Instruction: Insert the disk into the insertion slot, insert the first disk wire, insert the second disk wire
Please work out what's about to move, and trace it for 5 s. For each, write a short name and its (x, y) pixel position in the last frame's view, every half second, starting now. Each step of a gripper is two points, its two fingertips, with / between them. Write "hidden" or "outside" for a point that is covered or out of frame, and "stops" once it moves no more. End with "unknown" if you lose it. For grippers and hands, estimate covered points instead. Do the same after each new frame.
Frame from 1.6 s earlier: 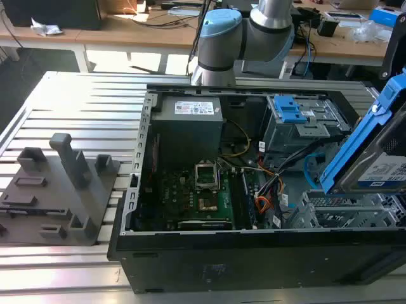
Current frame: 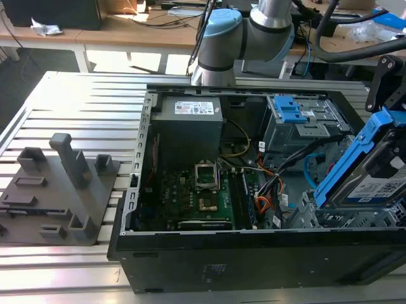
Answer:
hard disk in blue caddy: (369, 165) (366, 166) (364, 167) (361, 168) (359, 169) (358, 172) (356, 174) (355, 176) (353, 179) (352, 181) (350, 184)
gripper: (364, 153)/(377, 171) (359, 153)/(370, 171) (356, 151)/(366, 168) (354, 151)/(364, 167) (352, 153)/(362, 169) (351, 154)/(361, 170) (352, 153)/(362, 169) (353, 153)/(362, 170) (352, 154)/(361, 171) (349, 159)/(358, 175) (347, 161)/(356, 177)

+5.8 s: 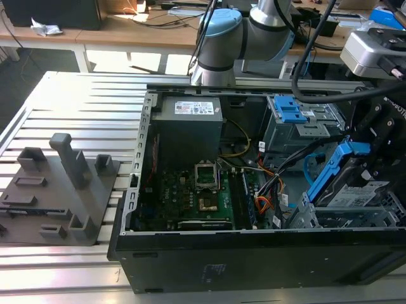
hard disk in blue caddy: (348, 188) (342, 197) (331, 219) stops
gripper: (344, 165)/(352, 181) (344, 166)/(352, 182) (343, 164)/(354, 184) (345, 168)/(351, 180) (347, 174)/(348, 174) (347, 174)/(347, 174) (360, 174)/(360, 174) (362, 178)/(362, 178) (359, 182)/(359, 182) stops

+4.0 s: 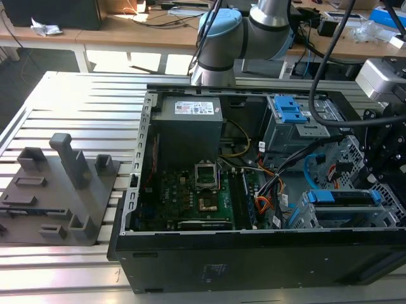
gripper: (359, 182)/(359, 182) (358, 185)/(358, 185) (358, 185)/(358, 185) (358, 185)/(358, 185) (358, 185)/(358, 185) (358, 183)/(358, 183) (357, 179)/(357, 179) (351, 175)/(351, 175) (348, 170)/(348, 170) (348, 170)/(348, 170) (346, 167)/(350, 174)

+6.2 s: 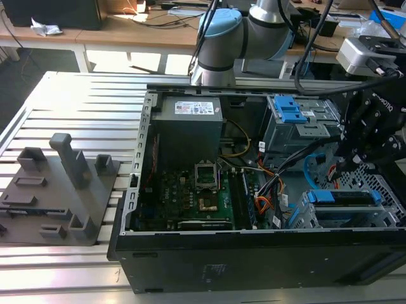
multicolored power cable with black connector: (338, 172) (338, 172) (338, 172) (338, 172) (338, 172) (338, 173) (338, 176) (340, 179) (343, 182) (345, 184) (346, 186)
gripper: (339, 154)/(345, 167) (337, 158)/(343, 170) (336, 159)/(343, 171) (338, 163)/(340, 167) (338, 164)/(340, 167) (340, 164)/(342, 167) (343, 170)/(345, 173) (347, 177)/(349, 181) (349, 181)/(351, 185) (351, 183)/(353, 187) (351, 185)/(353, 189)

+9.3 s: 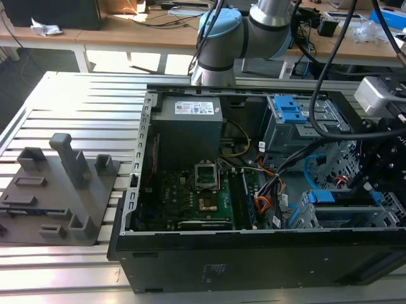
gripper: (353, 187)/(355, 191) (353, 188)/(355, 192) (352, 186)/(356, 194) (354, 183)/(359, 192) (359, 177)/(364, 185) (364, 178)/(364, 178) (365, 176)/(365, 176) (365, 176)/(365, 176) (363, 176)/(363, 176) (359, 176)/(359, 176) (355, 176)/(355, 176)

